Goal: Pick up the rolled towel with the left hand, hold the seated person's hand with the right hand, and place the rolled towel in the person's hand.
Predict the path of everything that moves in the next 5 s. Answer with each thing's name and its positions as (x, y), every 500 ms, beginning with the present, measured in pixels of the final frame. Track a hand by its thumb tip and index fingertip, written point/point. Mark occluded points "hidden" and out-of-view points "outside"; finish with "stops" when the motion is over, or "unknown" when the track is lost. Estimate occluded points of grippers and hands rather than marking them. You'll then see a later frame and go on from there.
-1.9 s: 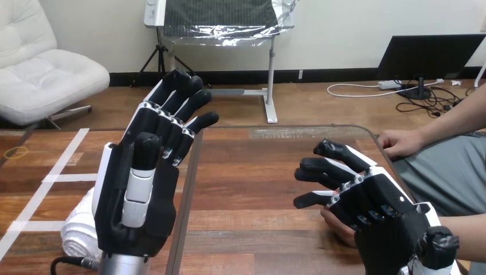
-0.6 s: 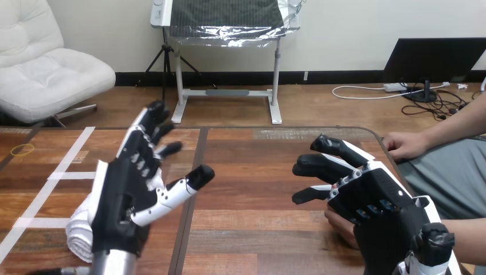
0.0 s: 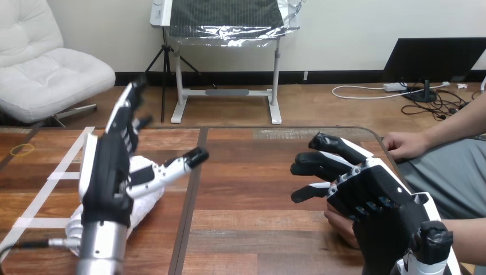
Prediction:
left robot hand: (206, 153)/(144, 79) (204, 138)/(136, 58) (189, 136)/(118, 58) (175, 149)/(109, 72) (165, 159)/(103, 92) (163, 164)/(103, 103) (160, 169)/(102, 113) (160, 174)/(103, 123) (167, 175)/(106, 128) (172, 174)/(109, 133) (175, 172)/(112, 138)

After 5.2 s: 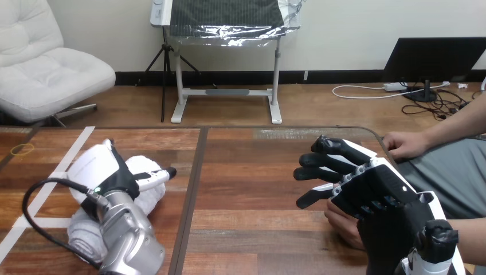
rolled white towel: (115, 208) (117, 209) (119, 210) (121, 213) (126, 217) (136, 216) (145, 216) (164, 217) (184, 215) (205, 210) (208, 186)
left robot hand: (175, 171)/(112, 141) (177, 179)/(117, 149) (179, 189)/(122, 158) (177, 199)/(128, 166) (173, 207)/(135, 171) (178, 203)/(140, 167) (186, 201)/(150, 167) (201, 200)/(164, 168) (220, 196)/(181, 163) (241, 191)/(199, 154) (240, 163)/(191, 125)
right robot hand: (443, 227)/(312, 145) (443, 227)/(313, 146) (443, 227)/(313, 147) (441, 228)/(312, 147) (441, 229)/(311, 147) (442, 228)/(313, 146) (443, 224)/(319, 142) (433, 215)/(325, 137) (406, 206)/(329, 134) (371, 200)/(332, 131) (338, 207)/(334, 125)

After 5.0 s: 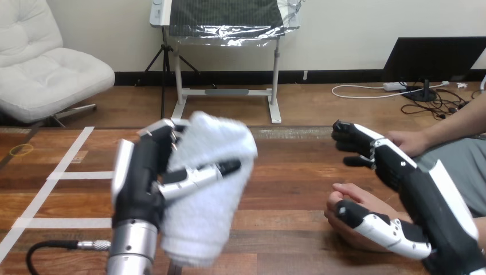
rolled white towel: (208, 186) (179, 141) (150, 101) (150, 103) (153, 107) (149, 106) (149, 106) (148, 106) (148, 107) stops
left robot hand: (240, 163)/(191, 125) (207, 116)/(137, 78) (181, 78)/(90, 36) (180, 80)/(90, 38) (181, 84)/(93, 43) (178, 83)/(89, 43) (177, 83)/(89, 43) (175, 83)/(87, 43) (176, 84)/(88, 44) stops
right robot hand: (338, 207)/(334, 125) (340, 205)/(349, 117) (355, 201)/(365, 105) (366, 220)/(364, 122) (384, 230)/(375, 137) (397, 245)/(378, 160) (402, 255)/(379, 175) (402, 266)/(380, 194) (401, 270)/(380, 202) (401, 271)/(382, 203) (401, 270)/(383, 204)

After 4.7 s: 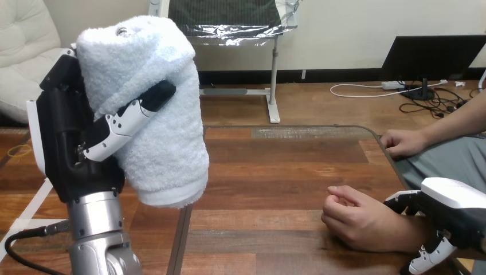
rolled white towel: (147, 109) (146, 109) (144, 109) (144, 109) (144, 109) (143, 110) (143, 110) (142, 110) (140, 110) (135, 110) (132, 110)
left robot hand: (174, 86)/(87, 47) (173, 86)/(86, 47) (171, 86)/(84, 47) (171, 86)/(84, 47) (171, 86)/(84, 47) (170, 87)/(83, 47) (170, 88)/(83, 48) (169, 88)/(82, 48) (168, 88)/(80, 47) (162, 87)/(74, 47) (159, 87)/(70, 48)
right robot hand: (401, 272)/(383, 204) (402, 269)/(384, 204) (404, 269)/(387, 204) (407, 266)/(391, 206) (409, 264)/(395, 207) (411, 263)/(398, 208) (413, 262)/(399, 209) (414, 262)/(401, 211) (414, 263)/(402, 211) (415, 263)/(402, 211) (418, 268)/(402, 213)

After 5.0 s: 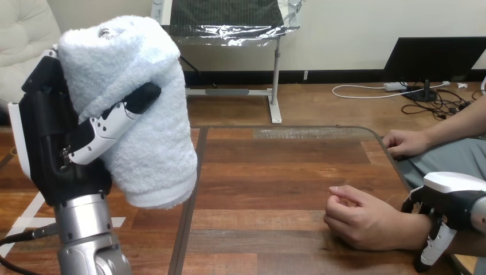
rolled white towel: (132, 110) (134, 112) (139, 113) (143, 113) (153, 118) (166, 127) (178, 131) (191, 132) (205, 136) (214, 143) (221, 150)
left robot hand: (159, 87)/(70, 48) (160, 90)/(73, 51) (164, 89)/(80, 53) (167, 89)/(86, 55) (175, 93)/(101, 61) (185, 101)/(120, 70) (196, 103)/(136, 76) (208, 104)/(153, 79) (221, 107)/(172, 87) (227, 113)/(184, 99) (232, 119)/(193, 110)
right robot hand: (418, 268)/(402, 213) (419, 270)/(402, 213) (414, 267)/(402, 214) (409, 264)/(402, 215) (406, 256)/(401, 213) (402, 246)/(399, 206) (397, 233)/(395, 192) (390, 218)/(390, 174) (383, 207)/(383, 161) (379, 202)/(378, 158) (373, 200)/(372, 158)
human hand on the left: (330, 188)/(338, 204) (329, 188)/(337, 204) (329, 190)/(337, 205) (330, 191)/(336, 206) (328, 192)/(332, 208) (324, 185)/(322, 200) (321, 170)/(306, 188) (315, 151)/(289, 177) (308, 136)/(280, 167) (301, 133)/(274, 167) (294, 137)/(266, 172)

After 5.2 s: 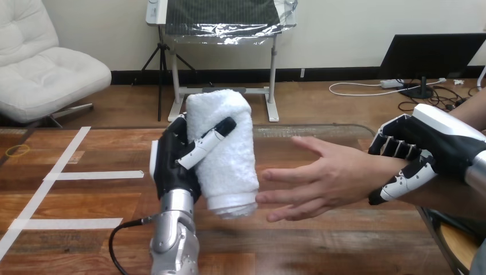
rolled white towel: (223, 153) (227, 155) (232, 157) (231, 157) (232, 157) (233, 157) (234, 156) (235, 154) (235, 153) (236, 151) (241, 146)
left robot hand: (234, 122)/(196, 114) (238, 123)/(200, 116) (242, 124)/(205, 118) (242, 124)/(205, 118) (245, 125)/(207, 119) (246, 125)/(208, 119) (246, 125)/(208, 119) (246, 124)/(208, 118) (245, 123)/(208, 117) (247, 122)/(210, 115) (251, 116)/(215, 111)
right robot hand: (370, 199)/(369, 158) (359, 196)/(358, 156) (349, 192)/(348, 153) (340, 190)/(338, 152) (330, 188)/(327, 150) (327, 187)/(324, 149) (325, 186)/(322, 148) (324, 185)/(322, 147) (324, 185)/(322, 147) (323, 188)/(319, 149) (320, 195)/(308, 150)
human hand on the left: (292, 139)/(262, 174) (282, 144)/(248, 174) (272, 150)/(234, 175) (259, 158)/(222, 173) (254, 160)/(214, 175) (253, 160)/(214, 175) (253, 159)/(216, 174) (254, 158)/(219, 172) (254, 157)/(220, 172) (256, 156)/(222, 171) (262, 150)/(228, 166)

